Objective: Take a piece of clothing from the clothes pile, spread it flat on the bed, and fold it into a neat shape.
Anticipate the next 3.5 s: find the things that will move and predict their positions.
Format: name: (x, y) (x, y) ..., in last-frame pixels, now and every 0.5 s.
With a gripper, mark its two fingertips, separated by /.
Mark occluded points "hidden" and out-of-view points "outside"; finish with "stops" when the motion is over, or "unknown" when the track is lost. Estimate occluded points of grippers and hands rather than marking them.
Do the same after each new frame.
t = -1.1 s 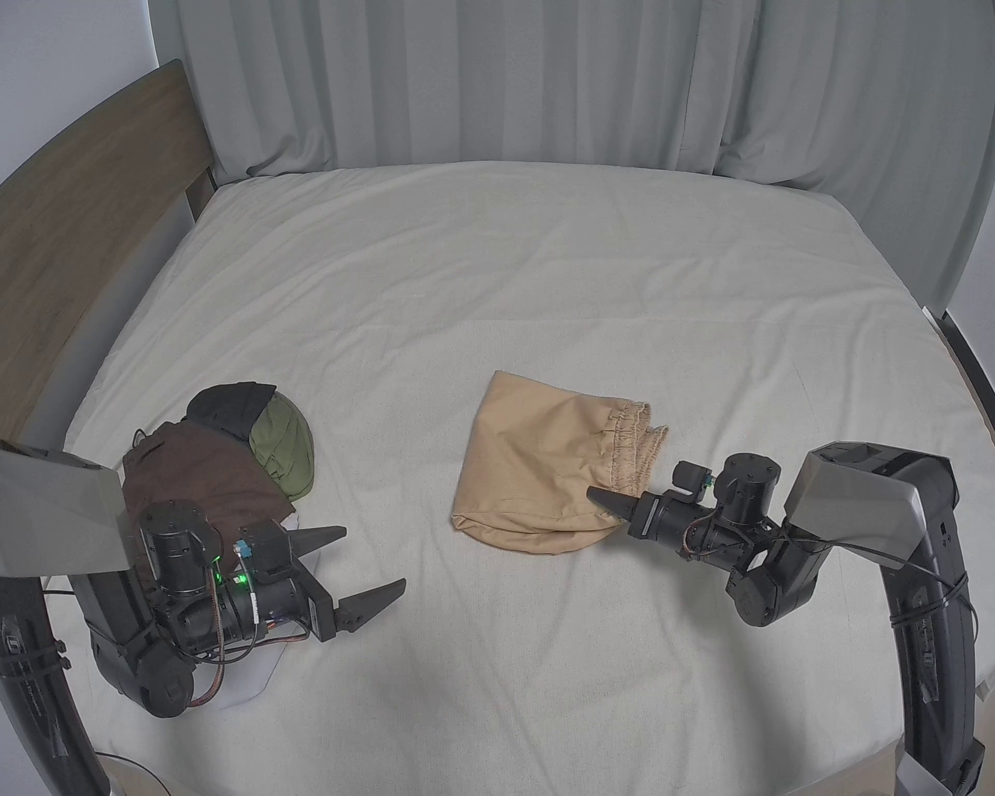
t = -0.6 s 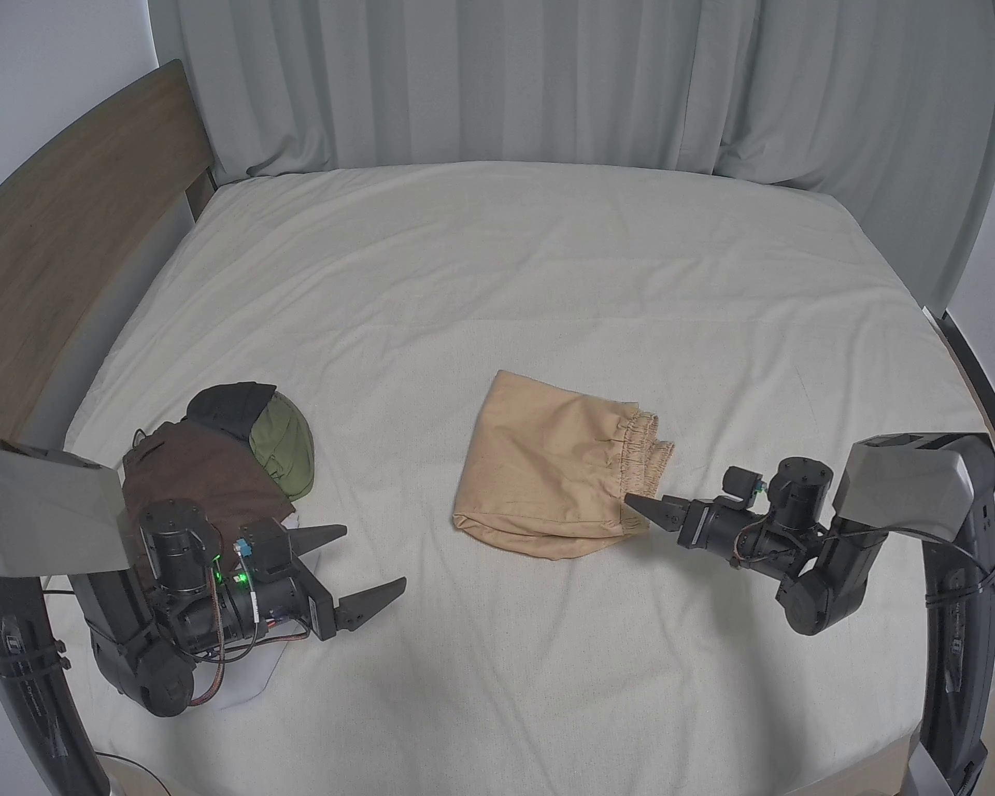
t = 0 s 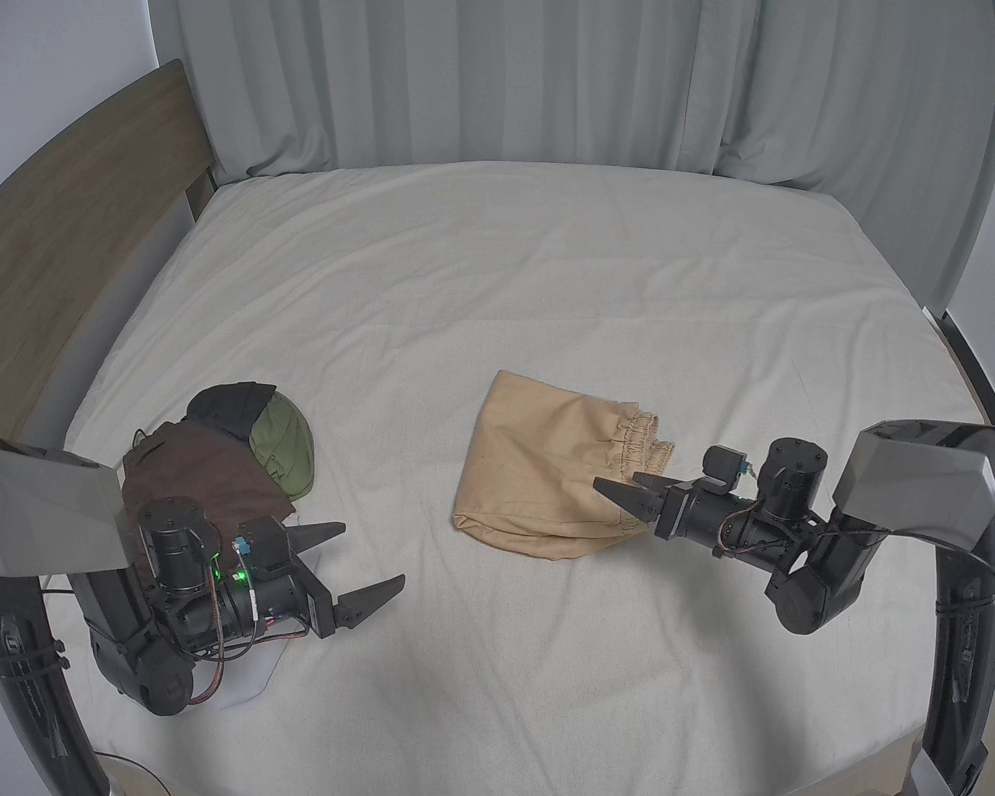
robot's left gripper: (346, 530)/(402, 581) (346, 530)/(402, 582) (351, 513)/(409, 571) (337, 514)/(398, 604) (219, 481)/(286, 604) (101, 506)/(168, 604) (88, 639)/(162, 729) (54, 666)/(128, 714)
robot's right gripper: (598, 479)/(636, 473) (582, 501)/(620, 494) (599, 472)/(640, 461) (683, 496)/(731, 450) (852, 495)/(892, 429) (961, 598)/outside (975, 647)/outside (938, 664)/(989, 629)

